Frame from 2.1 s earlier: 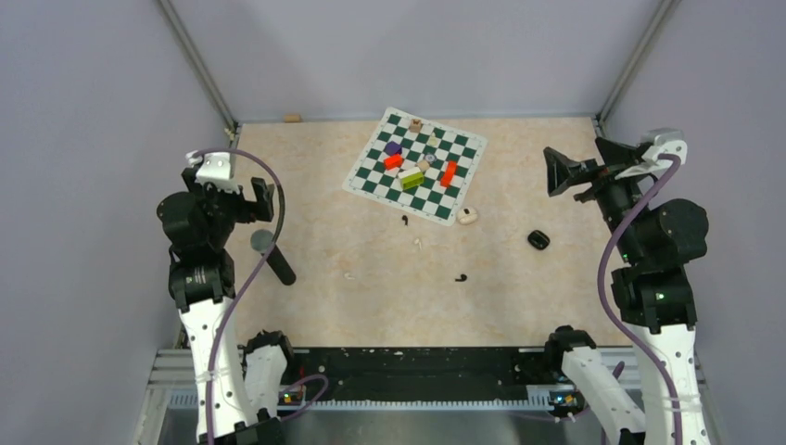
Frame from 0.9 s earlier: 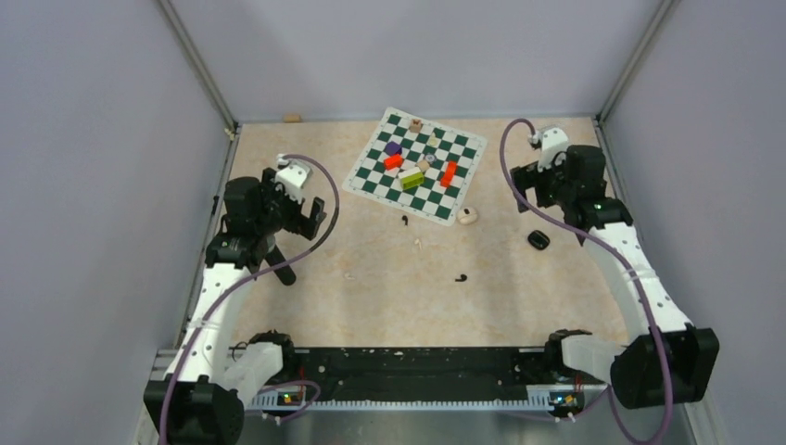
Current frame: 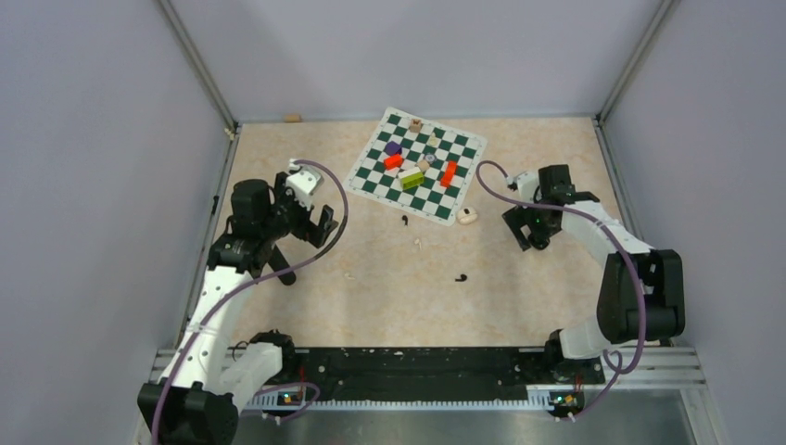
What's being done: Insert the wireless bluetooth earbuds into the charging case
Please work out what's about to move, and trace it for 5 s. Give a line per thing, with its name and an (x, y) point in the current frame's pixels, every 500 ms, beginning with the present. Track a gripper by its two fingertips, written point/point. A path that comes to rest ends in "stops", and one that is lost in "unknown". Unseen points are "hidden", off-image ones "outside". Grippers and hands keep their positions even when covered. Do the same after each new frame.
robot's left gripper: (309, 201)/(337, 223) (307, 201)/(336, 223) (305, 197)/(334, 221) (308, 206)/(335, 229) (309, 207)/(336, 230) (310, 207)/(337, 230) (311, 207)/(338, 231) (310, 207)/(338, 230) (310, 207)/(338, 230) (310, 207)/(338, 230) (332, 187)/(357, 211)
robot's right gripper: (522, 245)/(551, 227) (516, 242)/(546, 225) (522, 252)/(550, 238) (513, 260)/(537, 247) (522, 247)/(548, 227) (522, 247)/(544, 227) (521, 254)/(545, 246) (520, 253)/(541, 248) (523, 250)/(538, 247) (520, 246)/(537, 242) (493, 227)/(505, 218)

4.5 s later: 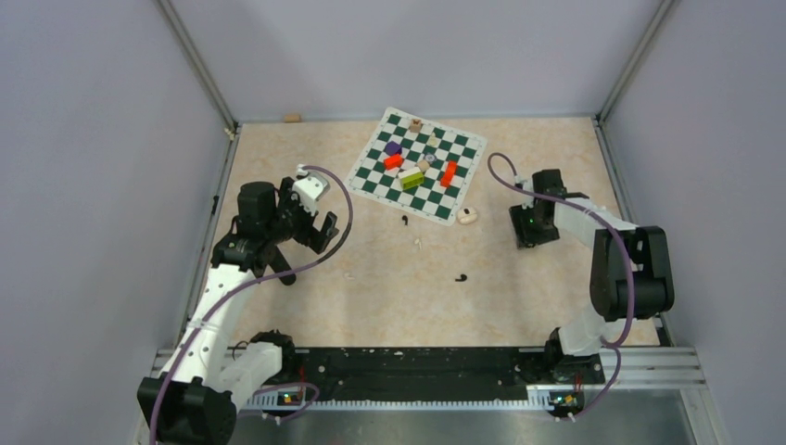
black charging case: hidden hidden hidden hidden hidden hidden hidden (418, 219) (417, 239) (423, 249) (426, 251)
robot's left gripper: (310, 207)/(338, 230) (329, 190)/(354, 214) (401, 171)/(418, 190) (430, 199)/(442, 212) (437, 208)/(447, 221) (442, 213)/(450, 223) (448, 221)/(451, 225) (425, 220)/(427, 227) (415, 242)/(414, 249) (428, 254)/(426, 261) (430, 251)/(429, 258)
robot's right gripper: (520, 246)/(537, 243) (497, 229)/(510, 220) (450, 226)/(457, 210) (447, 225)/(456, 208) (448, 223)/(456, 207) (446, 225)/(454, 208) (443, 229)/(456, 205) (451, 232)/(467, 185) (436, 254)/(440, 223) (431, 254)/(430, 235) (430, 250)/(430, 243)

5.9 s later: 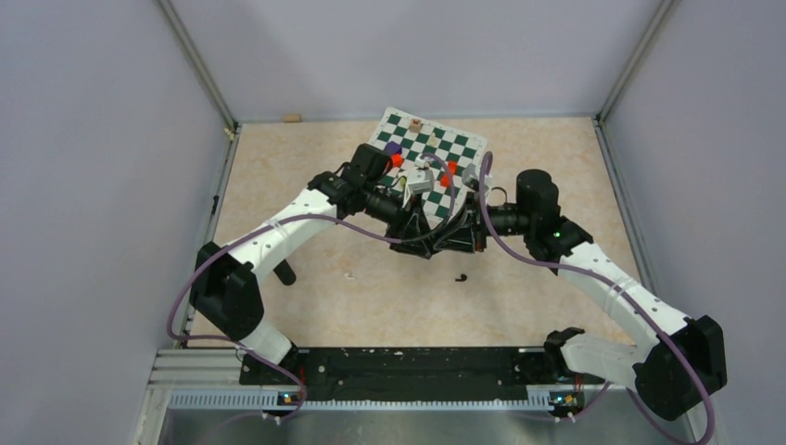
black charging case: (427, 248) (428, 245) (431, 242) (433, 237) (432, 228) (385, 186) (366, 199) (357, 210) stops
robot's left gripper: (433, 240)/(432, 255) (433, 244)/(432, 251) (435, 241)/(434, 248) (433, 244)/(432, 251) (430, 239)/(429, 246) (380, 195)/(383, 203) (370, 205)/(373, 214) (361, 208)/(363, 219) (361, 219)/(364, 228) stops
robot's right gripper: (434, 241)/(434, 237) (434, 237)/(435, 233) (440, 235)/(442, 227) (446, 229)/(451, 216) (446, 232)/(456, 207) (457, 186)/(473, 168) (465, 242)/(478, 218) (432, 205)/(441, 193) (463, 250)/(471, 238) (465, 269)/(470, 263) (460, 282)/(463, 276)

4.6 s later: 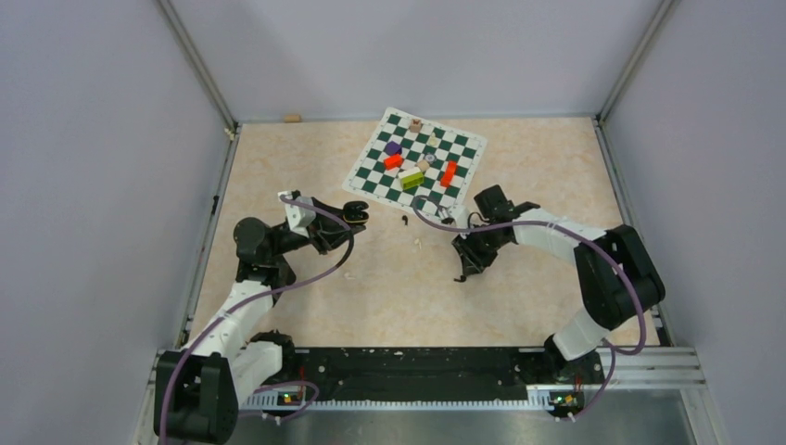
black charging case: (356, 213) (356, 213) (356, 213) (356, 214) (356, 214) (356, 214) (356, 214) (361, 218) (379, 234) (394, 252) (399, 263)
black earbud: (461, 278) (461, 278) (461, 278) hidden hidden hidden hidden hidden hidden (424, 261) (418, 264)
robot's left gripper: (362, 215)/(365, 225) (362, 216)/(365, 225) (362, 216)/(365, 226) (363, 217)/(366, 226) (363, 217)/(366, 227) (363, 217)/(366, 227) (363, 217)/(366, 227) (363, 217)/(366, 227) (386, 239)/(387, 249) (395, 255)/(394, 265) (400, 269)/(397, 279)
robot's right gripper: (464, 274)/(469, 268) (459, 284)/(462, 277) (466, 286)/(467, 270) (466, 288)/(465, 272) (464, 293)/(463, 278) (461, 287)/(460, 275) (459, 286)/(458, 277) (457, 283)/(457, 279) (436, 255)/(436, 250) (432, 267)/(430, 263) (425, 263)/(423, 259)

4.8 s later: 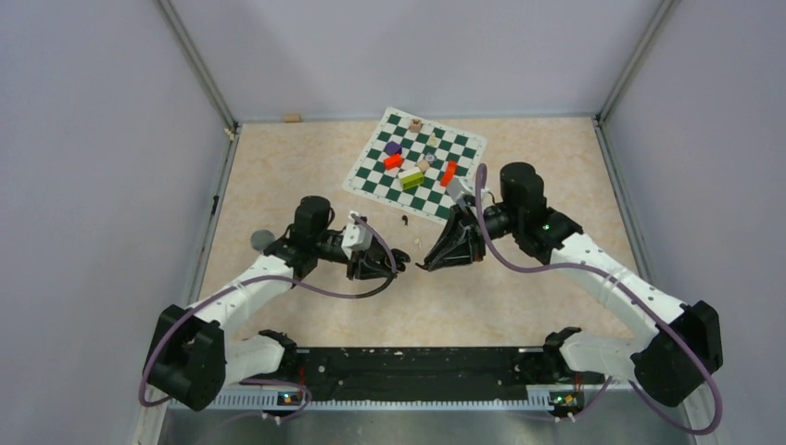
black earbud: (420, 266) (413, 262) (409, 268) (406, 271) (402, 264) hidden hidden hidden hidden hidden hidden
robot's right gripper: (427, 264)/(425, 261) (418, 261)/(417, 257) (412, 266)/(410, 263) (406, 269)/(405, 266) (402, 259)/(401, 256) (401, 250)/(400, 247) stops

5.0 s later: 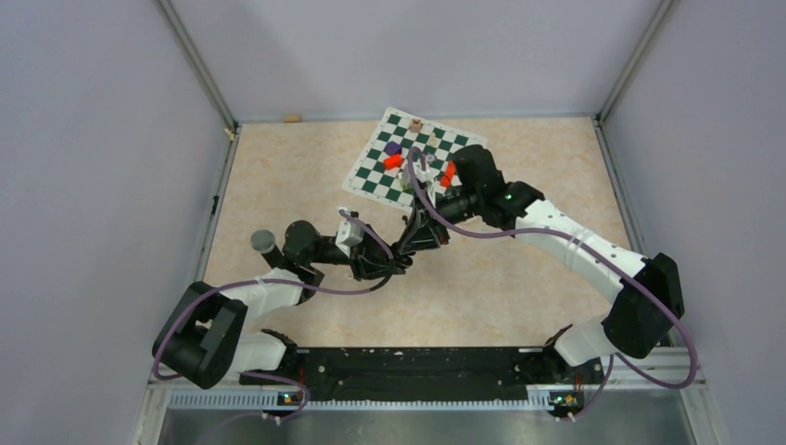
robot's right gripper: (398, 250)/(397, 246) (397, 252)/(395, 243) (401, 239)/(399, 226) (401, 245)/(402, 227) (400, 246)/(400, 227) (407, 252)/(405, 231) (419, 262)/(410, 243) (410, 269)/(402, 257) (403, 270)/(396, 261) stops

